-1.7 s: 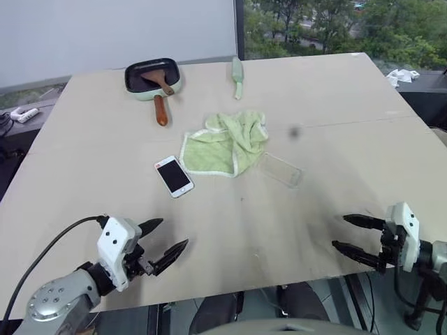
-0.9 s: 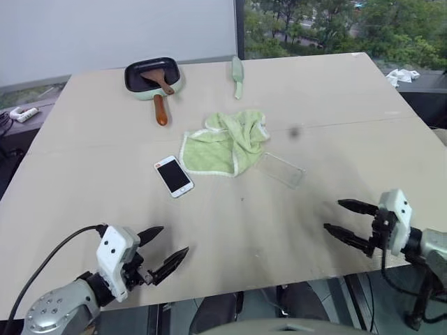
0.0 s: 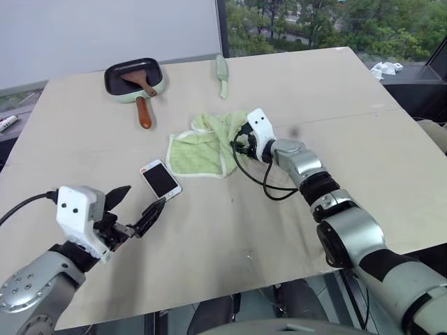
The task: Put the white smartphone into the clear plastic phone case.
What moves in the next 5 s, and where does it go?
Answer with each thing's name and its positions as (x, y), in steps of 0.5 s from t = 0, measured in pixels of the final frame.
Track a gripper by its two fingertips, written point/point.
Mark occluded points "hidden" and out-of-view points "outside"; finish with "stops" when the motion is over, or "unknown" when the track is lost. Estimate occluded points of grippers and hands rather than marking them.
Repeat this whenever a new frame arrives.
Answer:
light green towel: (210, 144) (283, 116) (356, 88) (379, 123) (385, 145) (388, 158) stops
clear plastic phone case: (267, 170) (268, 169) (269, 168) (271, 167) (274, 167) (276, 167) (275, 167) (271, 169) (263, 184) (249, 212) (251, 213)
left gripper: (131, 186)/(166, 198) (161, 155)/(192, 172) (191, 124)/(218, 146) (204, 133)/(226, 155) (193, 147)/(214, 171) (175, 169)/(194, 194) (165, 191)/(180, 222) (163, 200)/(175, 235) (164, 202)/(175, 237) (163, 203)/(175, 237) (153, 192)/(171, 219)
right gripper: (233, 138)/(230, 144) (304, 102)/(302, 108) (375, 66)/(374, 73) (404, 103)/(397, 119) (414, 114)/(396, 137) (382, 121)/(359, 146) (293, 161)/(280, 182) (278, 177)/(269, 191) (270, 194)/(269, 199) (260, 212)/(262, 225) (257, 181)/(257, 217)

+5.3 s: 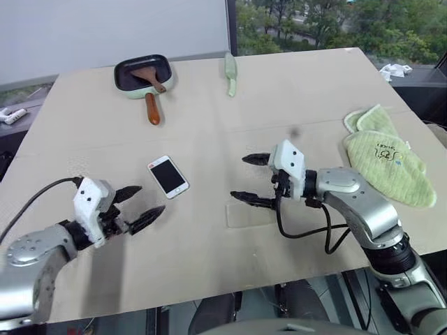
white smartphone: (168, 177) (167, 178) (171, 176) (170, 176) (171, 175) (196, 174) (228, 172) (260, 171) (266, 205) (262, 215) (262, 201)
left gripper: (142, 187)/(166, 206) (154, 183)/(183, 177) (155, 186)/(185, 179) (159, 186)/(182, 177) (161, 184)/(184, 175) (185, 179)/(206, 179) (217, 173)/(234, 184) (249, 167)/(263, 189) (257, 190)/(255, 221) (260, 195)/(246, 223) (251, 171)/(242, 199)
right gripper: (242, 159)/(230, 193) (282, 155)/(267, 186) (288, 167)/(277, 200) (286, 167)/(276, 203) (288, 165)/(277, 201) (288, 161)/(277, 189) (288, 155)/(278, 173) (288, 148)/(278, 157) (284, 178)/(277, 193) (286, 195)/(286, 215) (285, 194)/(286, 209)

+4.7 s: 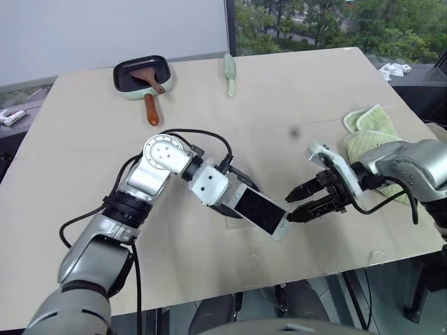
white smartphone: (260, 211) (263, 194) (266, 177) (261, 150) (250, 123) (253, 128) (254, 163) (252, 180) (252, 183) (253, 187) (253, 189)
left gripper: (259, 191)/(242, 218) (245, 158)/(241, 186) (232, 125)/(240, 155) (230, 105)/(238, 125) (238, 107)/(236, 112) (243, 119)/(241, 124) (250, 153)/(246, 152) (250, 170)/(246, 166) (251, 173)/(247, 169) (253, 177)/(249, 172) (256, 179)/(253, 169)
right gripper: (285, 200)/(286, 218) (285, 190)/(285, 202) (286, 180)/(284, 187) (277, 161)/(274, 165) (262, 140)/(260, 143) (265, 140)/(259, 147) (280, 125)/(278, 155) (281, 135)/(293, 173) (265, 152)/(285, 188) (253, 157)/(275, 193) (255, 160)/(276, 192)

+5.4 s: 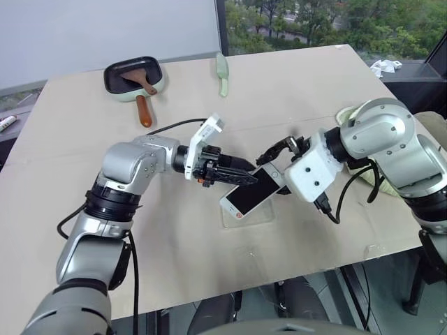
light green towel: (381, 154) (381, 154) (390, 158) (390, 158) (389, 158) (386, 158) (384, 158) (384, 159) (385, 159) (386, 159) (389, 160)
white smartphone: (253, 191) (288, 193) (268, 209) (261, 208) (262, 208) (261, 210) stops
left gripper: (258, 181)/(256, 167) (235, 142)/(240, 164) (219, 184)/(225, 207) (224, 194)/(229, 213) (241, 205)/(241, 208) (244, 210)/(244, 213) (245, 213)/(245, 216) (246, 212)/(246, 215) (235, 209)/(235, 212) (220, 208)/(220, 211) (224, 216)/(224, 219)
right gripper: (256, 163)/(276, 192) (299, 171)/(307, 202) (285, 191)/(284, 222) (277, 191)/(276, 220) (277, 192)/(277, 220) (277, 194)/(277, 222) (274, 195)/(275, 224) (283, 193)/(284, 223) (297, 196)/(298, 213) (295, 203)/(295, 206) (291, 205)/(291, 208)

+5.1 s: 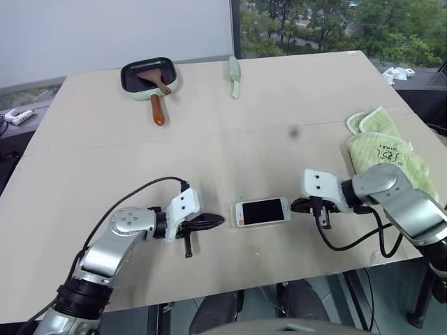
light green towel: (390, 161) (390, 161) (390, 161) (389, 161) (388, 161) (389, 161) (390, 161) (391, 162) (388, 164) (385, 166) (383, 167)
clear plastic phone case: (255, 213) (268, 210) (271, 209) (270, 209) (269, 209) (270, 209) stops
white smartphone: (263, 212) (271, 209) (274, 209) (273, 208) (271, 208) (272, 209) stops
left gripper: (224, 218)/(224, 221) (240, 214)/(240, 217) (245, 213)/(245, 216) (245, 213)/(245, 216) (244, 213)/(244, 216) (243, 211)/(243, 214) (241, 210)/(241, 212) (244, 206)/(244, 209) (248, 209)/(248, 212) (252, 212)/(252, 215) (250, 212)/(250, 215)

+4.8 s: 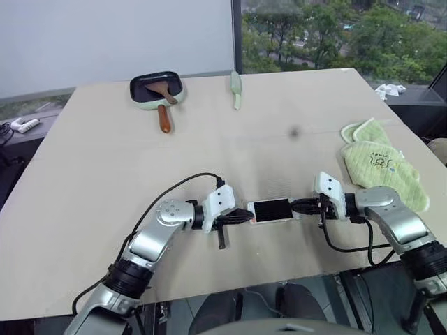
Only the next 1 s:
light green towel: (383, 167) (386, 164) (392, 160)
left gripper: (254, 214)/(254, 216) (240, 208)/(241, 211) (223, 200)/(225, 204)
right gripper: (290, 204)/(290, 207) (304, 198)/(303, 205) (323, 191)/(320, 203)

